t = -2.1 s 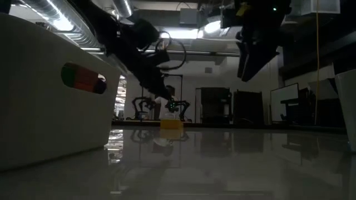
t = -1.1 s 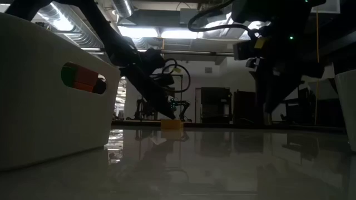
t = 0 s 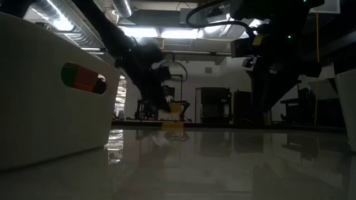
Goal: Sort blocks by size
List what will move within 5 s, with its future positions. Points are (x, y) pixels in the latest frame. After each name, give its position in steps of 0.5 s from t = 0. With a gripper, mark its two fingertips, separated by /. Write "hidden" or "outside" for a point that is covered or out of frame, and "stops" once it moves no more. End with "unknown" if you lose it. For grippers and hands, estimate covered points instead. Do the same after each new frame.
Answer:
yellow block: (171, 109) (131, 79) hidden hidden hidden hidden hidden hidden hidden hidden hidden
white bin with handle slot: (56, 93) (56, 93) (56, 93) (56, 93) (54, 93) (49, 94) (46, 95) (46, 95) (46, 95) (47, 95) (49, 95)
robot's left gripper: (169, 114)/(170, 113) (77, 64)/(74, 55) (8, 30)/outside outside outside outside (31, 43)/(26, 10) (152, 63)/(159, 51) (175, 93)/(182, 92) (176, 114)/(184, 112) (174, 114)/(182, 113)
robot's right gripper: (264, 108)/(255, 102) (258, 106)/(249, 101) (269, 61)/(256, 62) (290, 57)/(278, 61) (313, 15)/(298, 25) (310, 20)/(297, 30) (310, 22)/(297, 32) (310, 22)/(297, 32) (310, 22)/(297, 32) (309, 22)/(297, 32) (308, 26)/(295, 35)

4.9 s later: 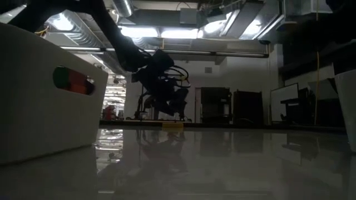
flat yellow block: (173, 126) (173, 126) (171, 126) (166, 126) (166, 126) (167, 126) stops
robot's left gripper: (174, 115)/(182, 114) (162, 121)/(170, 121) (161, 122)/(167, 122) (151, 126)/(157, 126) (158, 122)/(162, 122) (159, 120)/(163, 123) (160, 124)/(164, 126) (162, 123)/(163, 124) (173, 91)/(174, 91) (171, 111)/(175, 112) (168, 123)/(173, 125)
robot's right gripper: (308, 25)/(296, 34) (308, 26)/(295, 35) (308, 26)/(295, 35) (308, 26)/(295, 35) (307, 26)/(295, 35) (307, 26)/(295, 35) (307, 26)/(295, 35) (292, 47)/(286, 54) (294, 49)/(287, 56) (297, 47)/(288, 55) (292, 58)/(284, 64)

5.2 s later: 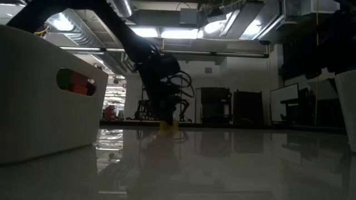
flat yellow block: (169, 125) (169, 118) (155, 90) (104, 53) (32, 27) hidden hidden hidden hidden hidden hidden
robot's left gripper: (165, 124)/(171, 125) (166, 128)/(168, 128) (158, 97)/(159, 96) (112, 56)/(112, 55) (18, 36)/(16, 33) outside (38, 18)/(26, 6) outside outside (75, 38)/(81, 35) (98, 66)/(102, 62)
robot's right gripper: (293, 58)/(285, 65) (295, 59)/(286, 66) (293, 54)/(285, 62) (315, 34)/(295, 44) (323, 36)/(299, 47) (323, 37)/(299, 48) (322, 38)/(299, 49) (319, 39)/(297, 50) stops

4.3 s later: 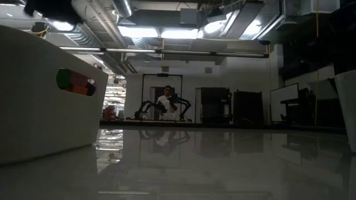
robot's left gripper: (79, 20)/(85, 19) (85, 59)/(90, 56) (112, 66)/(113, 62) (106, 59)/(105, 54) (96, 60)/(94, 54) (86, 37)/(77, 30) (98, 57)/(95, 52) (98, 61)/(95, 56) stops
robot's right gripper: (319, 40)/(297, 50) (319, 40)/(297, 50) (319, 40)/(297, 49) (319, 39)/(297, 49) (319, 39)/(297, 49) (319, 40)/(297, 50) (318, 41)/(296, 50) (306, 44)/(290, 53) (313, 42)/(294, 52) stops

